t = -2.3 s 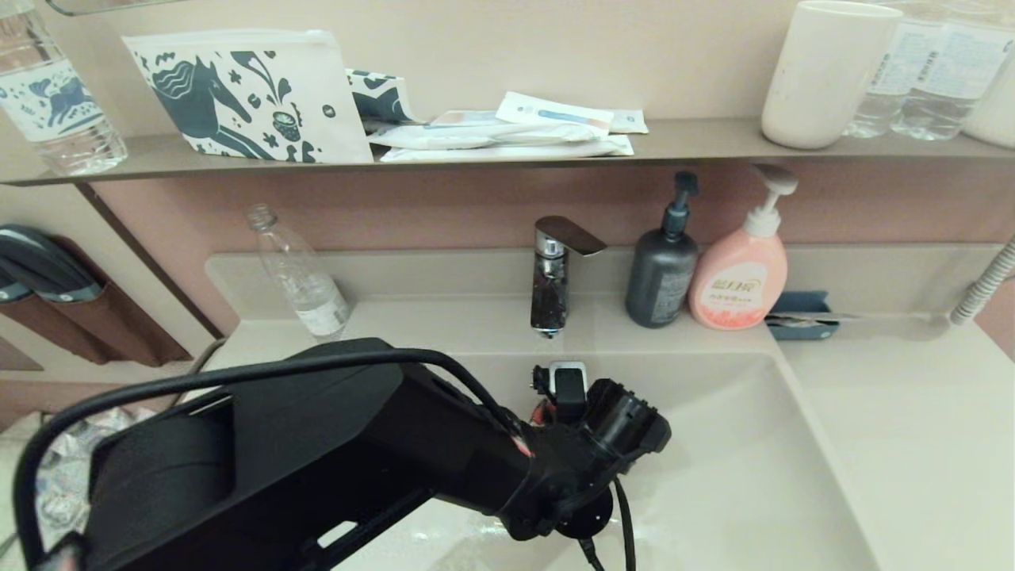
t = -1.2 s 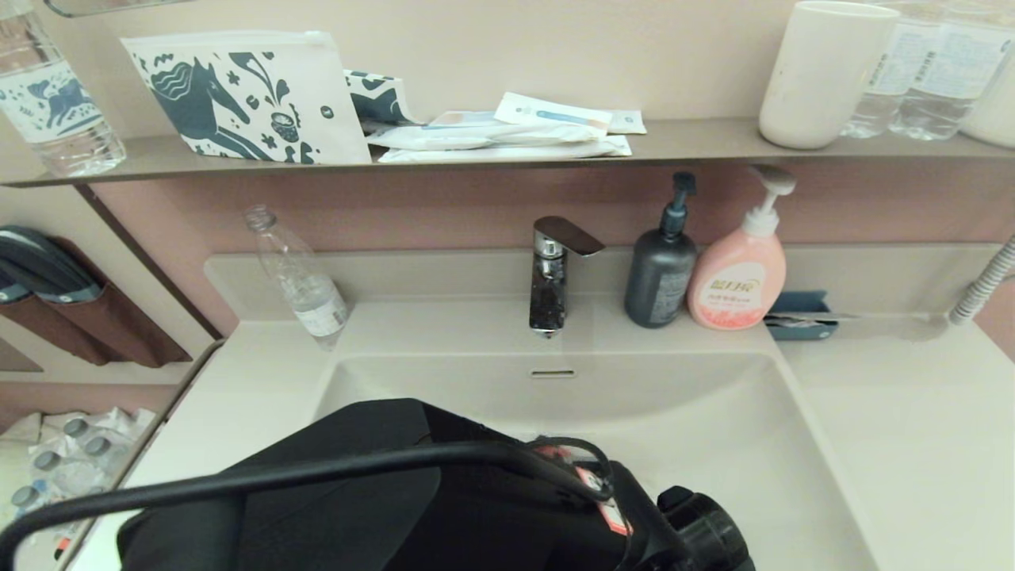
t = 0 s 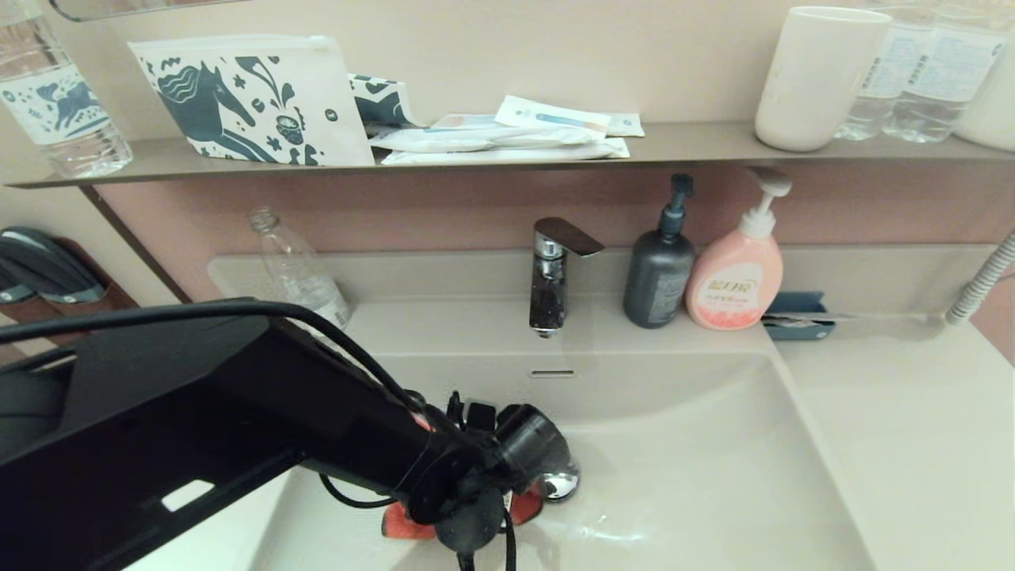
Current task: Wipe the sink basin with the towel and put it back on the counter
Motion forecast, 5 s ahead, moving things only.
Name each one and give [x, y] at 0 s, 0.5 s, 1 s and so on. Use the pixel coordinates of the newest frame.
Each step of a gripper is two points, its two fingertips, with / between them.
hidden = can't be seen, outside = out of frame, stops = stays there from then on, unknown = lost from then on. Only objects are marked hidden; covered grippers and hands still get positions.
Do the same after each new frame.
red towel: [462, 508] [481, 476] [513, 449] [546, 456] [579, 467] [611, 481] [571, 510] [506, 524] [477, 455] [477, 445] [476, 434]
robot's left gripper: [450, 500]/[452, 501] [475, 459]/[477, 460] [518, 433]/[520, 433] [564, 432]/[567, 432] [601, 465]/[603, 465] [591, 529]/[594, 529] [536, 558]/[539, 558] [470, 512]/[473, 513] [460, 427]/[463, 427] [452, 396]/[455, 395] [464, 395]/[466, 394]

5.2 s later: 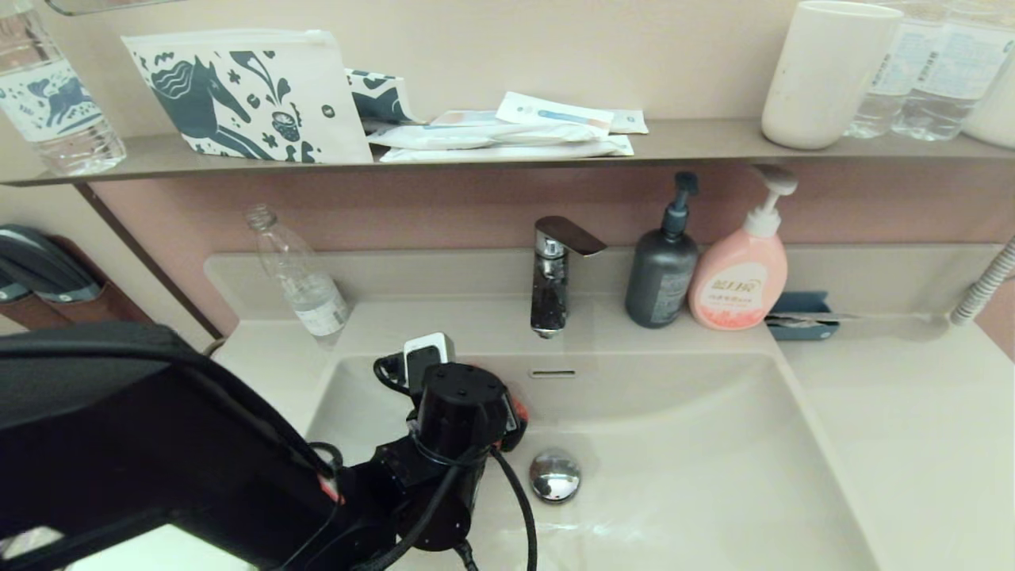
red towel: [476, 430] [503, 420] [530, 410] [535, 407] [524, 410] [514, 412] [478, 408] [436, 403] [441, 393] [471, 380] [470, 392]
robot's left gripper: [476, 388]/[478, 388] [504, 376]/[507, 375] [530, 377]/[532, 376] [559, 386]/[561, 385] [558, 388]/[560, 388] [498, 382]/[501, 382] [438, 379]/[440, 379] [387, 371]/[389, 370] [395, 350]/[397, 350] [457, 339]/[459, 339] [503, 339]/[505, 339]

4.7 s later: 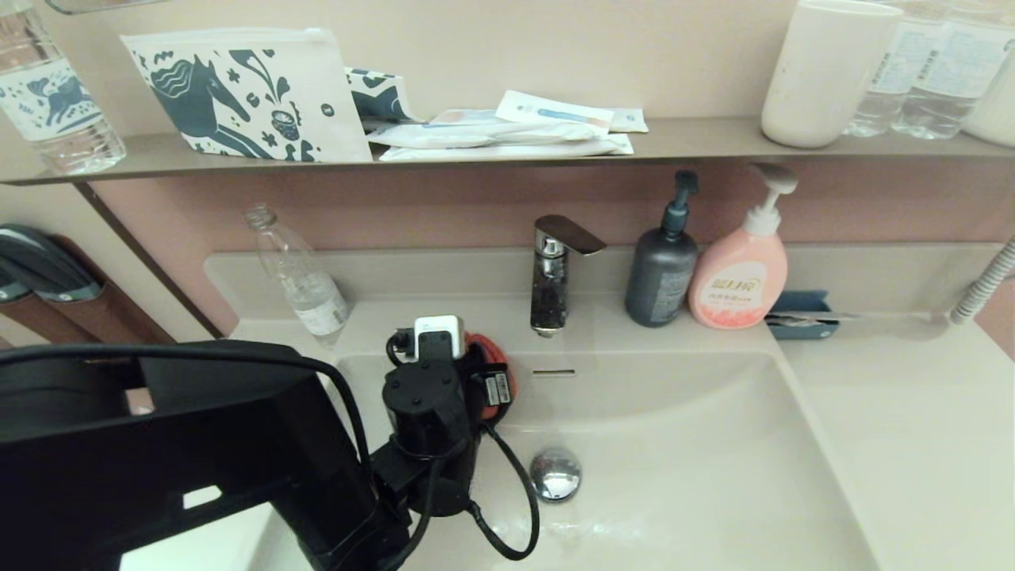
red towel: [481, 376] [465, 401] [449, 426] [431, 446] [402, 440] [407, 427] [444, 421] [438, 433] [426, 435] [415, 435] [411, 437]
robot's left gripper: [475, 341]/[477, 340] [517, 338]/[519, 338] [491, 373]/[494, 373] [383, 423]/[386, 423] [337, 425]/[339, 425] [365, 415]/[367, 415] [431, 394]/[433, 394] [398, 408]/[400, 409] [374, 405]/[377, 405] [361, 405]/[363, 406] [357, 401]/[360, 402]

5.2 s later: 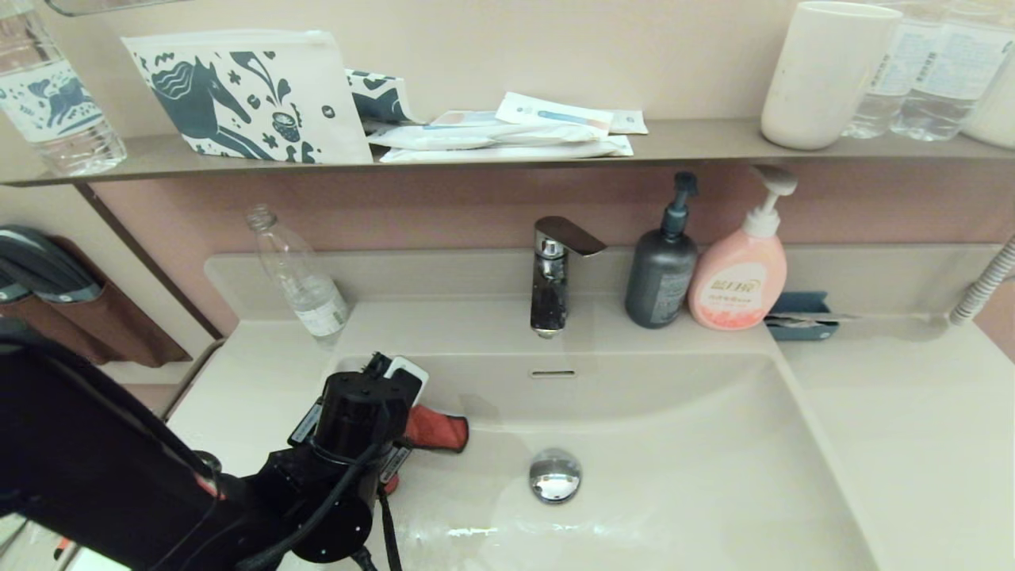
red towel: [409, 438] [402, 459] [394, 480] [388, 499] [399, 495] [409, 488] [403, 463] [392, 431] [384, 410] [407, 420] [428, 431]
robot's left gripper: [359, 409]/[361, 410] [350, 443]/[352, 444] [327, 490]/[330, 491] [313, 533]/[315, 534] [310, 549]/[312, 550] [355, 502]/[357, 503] [369, 447]/[371, 448] [349, 393]/[351, 394] [347, 388]/[349, 389] [378, 381]/[380, 382] [390, 420]/[392, 420]

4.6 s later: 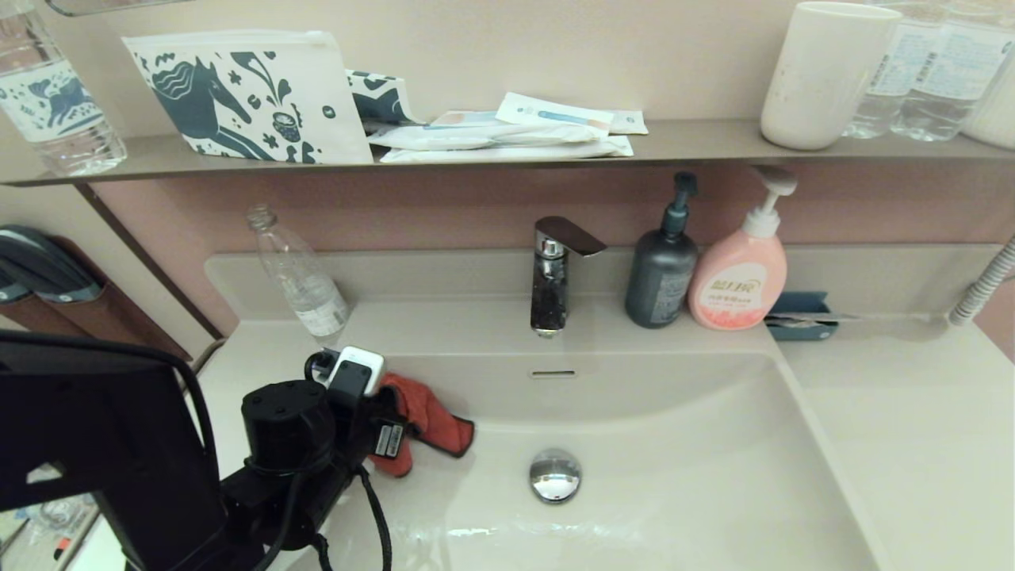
red towel: [412, 422] [432, 434] [433, 431] [418, 422] [391, 402] [363, 390] [315, 373] [254, 394] [226, 457] [234, 484] [211, 479]
robot's left gripper: [382, 388]/[384, 389] [392, 418]/[394, 418] [393, 402]/[395, 402] [368, 390]/[370, 391] [342, 374]/[344, 375] [325, 362]/[327, 363] [276, 342]/[279, 343] [187, 352]/[190, 352] [167, 413]/[170, 413] [191, 465]/[194, 465] [136, 436]/[140, 436]

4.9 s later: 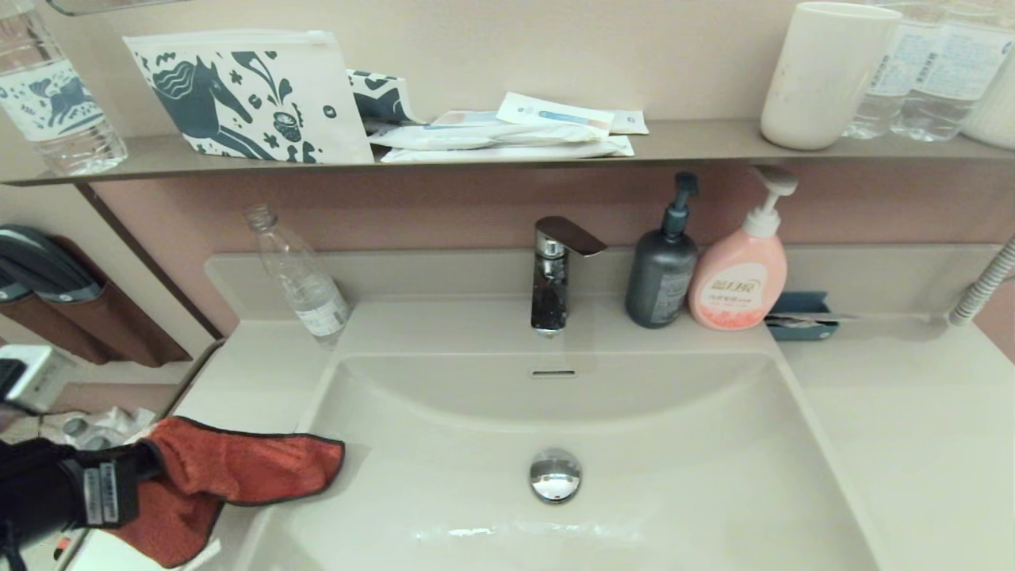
red towel: [220, 479] [185, 479] [149, 479] [191, 485] [223, 481] [235, 477] stops
robot's left gripper: [153, 446]/[156, 447] [95, 418]/[99, 418] [84, 436]/[87, 436] [169, 452]/[172, 452] [208, 439]/[211, 439] [191, 433]/[231, 436] [156, 432]/[225, 437] [185, 432]/[187, 432] [191, 437]/[192, 437] [197, 449]/[198, 450] [138, 498]/[140, 498]

